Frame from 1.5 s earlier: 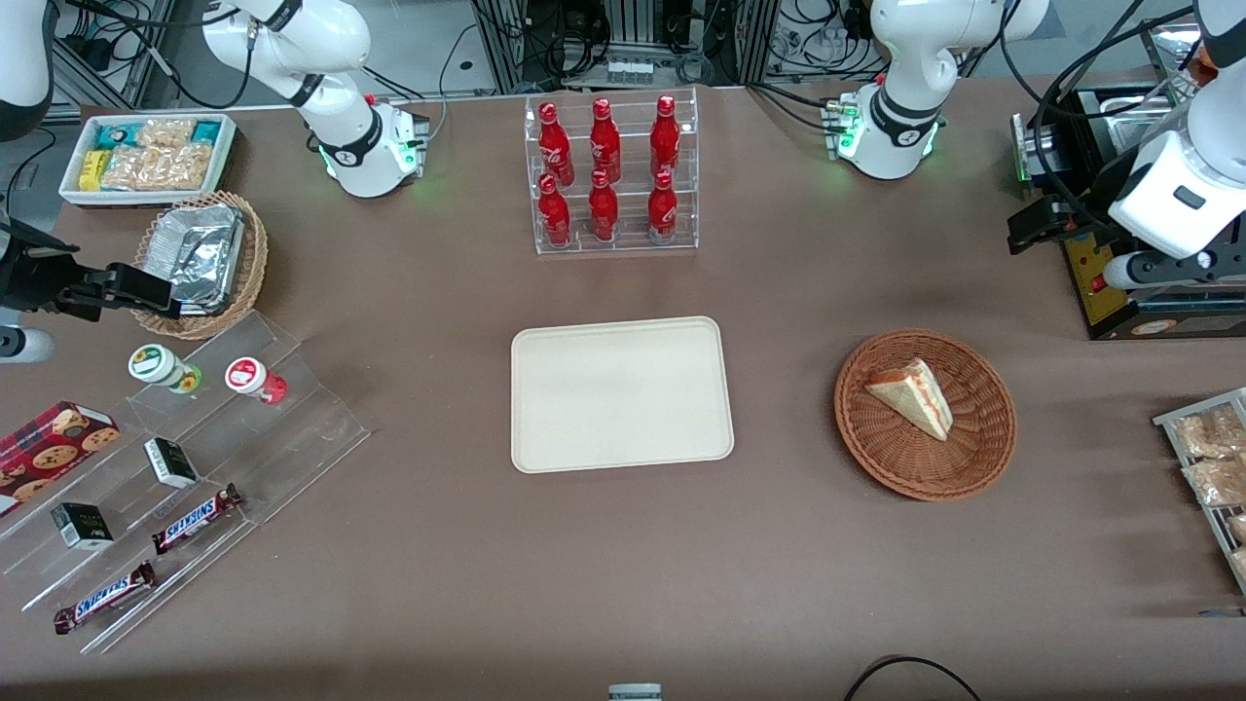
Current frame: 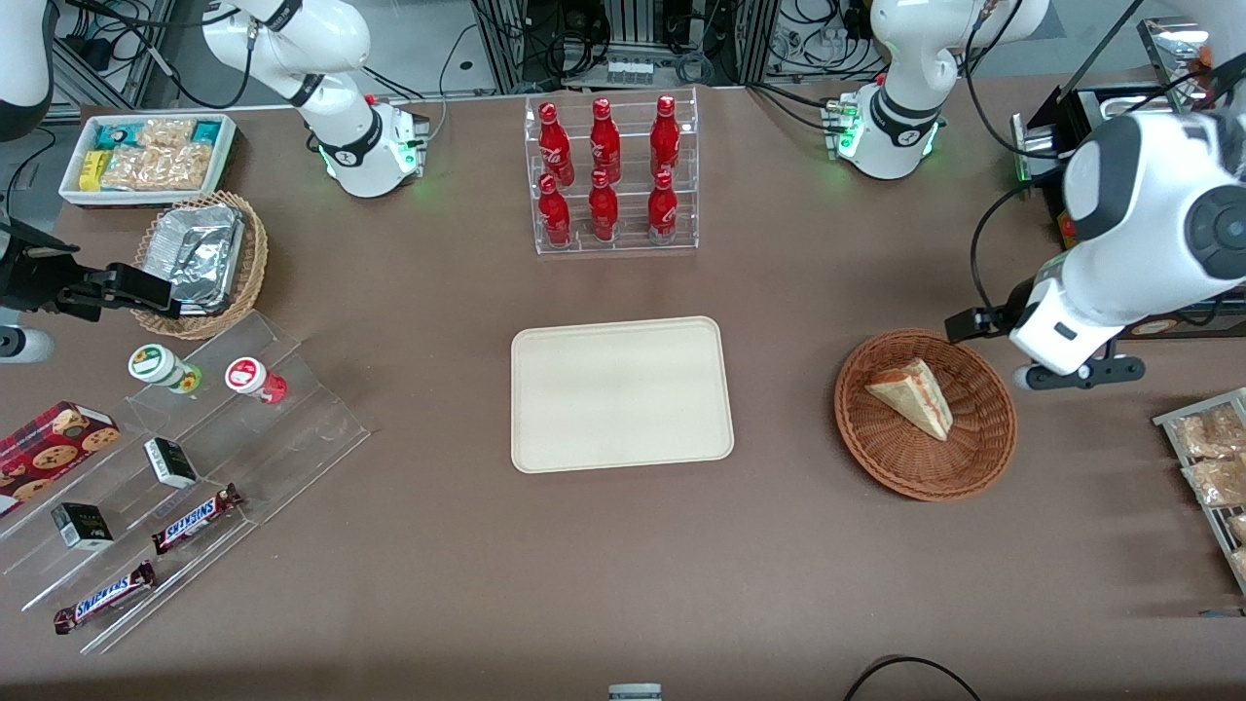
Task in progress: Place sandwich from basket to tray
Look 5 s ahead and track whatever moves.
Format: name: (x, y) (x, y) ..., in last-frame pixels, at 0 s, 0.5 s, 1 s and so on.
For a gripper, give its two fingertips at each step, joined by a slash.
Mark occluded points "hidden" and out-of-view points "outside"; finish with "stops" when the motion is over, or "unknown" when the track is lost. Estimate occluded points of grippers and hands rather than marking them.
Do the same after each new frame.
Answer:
triangular sandwich: (911, 397) (911, 397) (911, 397) (911, 397) (911, 397) (911, 397) (911, 397) (899, 395) (868, 397) (773, 409) (686, 405)
gripper: (954, 337)/(1018, 329) (930, 369)/(987, 356) (929, 398)/(967, 361) (920, 406)/(946, 364) (914, 407)/(937, 363) (904, 404)/(926, 361) (899, 390)/(909, 372) (906, 374)/(915, 364) (861, 373)/(868, 368) (764, 375)/(773, 372) (679, 375)/(687, 373)

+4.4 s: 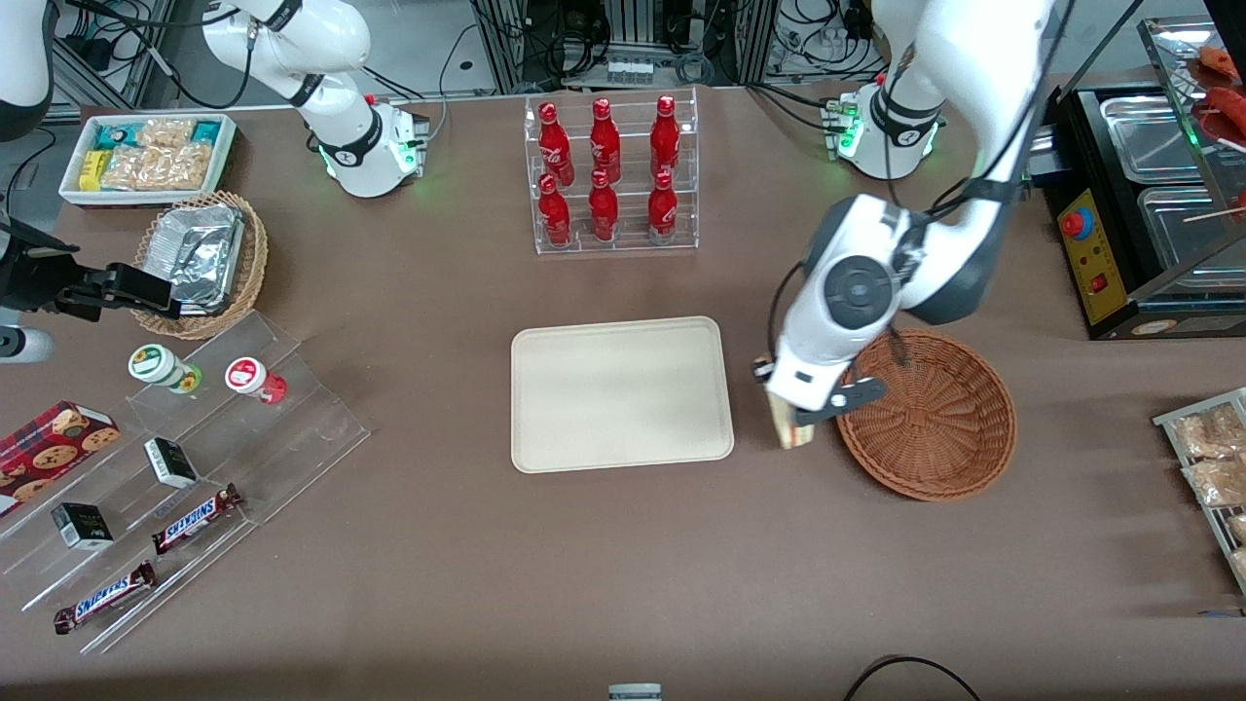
triangular sandwich: (788, 409) (693, 407) (650, 397) (629, 393) stops
gripper: (780, 375)/(788, 371) (690, 376)/(698, 374) (640, 366)/(648, 364) (621, 366)/(629, 364) (619, 370)/(627, 367) (610, 374)/(640, 365) (593, 372)/(646, 357) (593, 358)/(651, 341) (672, 366)/(734, 348) (770, 359)/(837, 346) (876, 351)/(946, 345)

